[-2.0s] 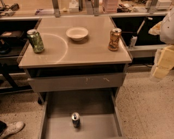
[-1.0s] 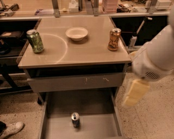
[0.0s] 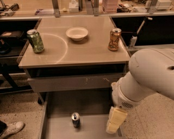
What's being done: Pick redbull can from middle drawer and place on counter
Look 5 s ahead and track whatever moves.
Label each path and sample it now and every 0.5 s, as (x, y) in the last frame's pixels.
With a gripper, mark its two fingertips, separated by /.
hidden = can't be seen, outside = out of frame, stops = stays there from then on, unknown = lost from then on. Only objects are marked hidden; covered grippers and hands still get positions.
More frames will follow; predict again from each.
robot gripper with yellow fingers: (110, 132)/(112, 84) (95, 138)/(101, 100) (82, 138)/(92, 109) (80, 138)/(90, 107) (78, 138)/(89, 106) (75, 133)/(84, 102) (74, 131)/(82, 102) (76, 129)/(84, 101) (75, 129)/(84, 103) (75, 130)/(83, 104) (72, 131)/(81, 104)

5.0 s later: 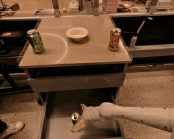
blue and silver Red Bull can: (76, 120) (76, 120) (76, 120) (76, 121) (76, 120) (75, 120) (73, 117) (72, 112) (71, 105) (71, 104) (70, 99)
robot gripper with yellow fingers: (72, 131)/(81, 104) (71, 133)/(79, 105) (70, 130)/(77, 108) (70, 125)/(74, 112) (70, 123)/(73, 113) (70, 122)/(72, 112) (67, 119)/(71, 109) (65, 114)/(68, 104) (63, 108)/(67, 97) (63, 105)/(67, 95) (61, 102)/(65, 91)

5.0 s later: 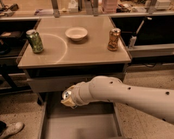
blue and silver Red Bull can: (70, 99) (69, 90) (69, 83) (70, 76) (73, 62) (75, 51) (72, 46) (70, 43) (67, 41) (68, 41) (69, 42)
robot gripper with yellow fingers: (61, 102)/(65, 91) (60, 92)/(65, 80) (59, 87)/(65, 74) (60, 79)/(66, 66) (63, 63)/(69, 51) (65, 51)/(71, 39) (63, 45)/(70, 33) (62, 40)/(69, 30) (60, 37)/(67, 28) (60, 37)/(67, 28) (62, 38)/(68, 29)

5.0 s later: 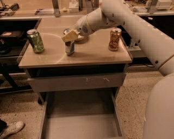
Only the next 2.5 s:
robot gripper with yellow fingers: (62, 38)/(68, 29) (63, 39)/(69, 30) (63, 39)/(69, 30) (63, 39)/(69, 30) (63, 43)/(69, 29) (63, 47)/(69, 29)

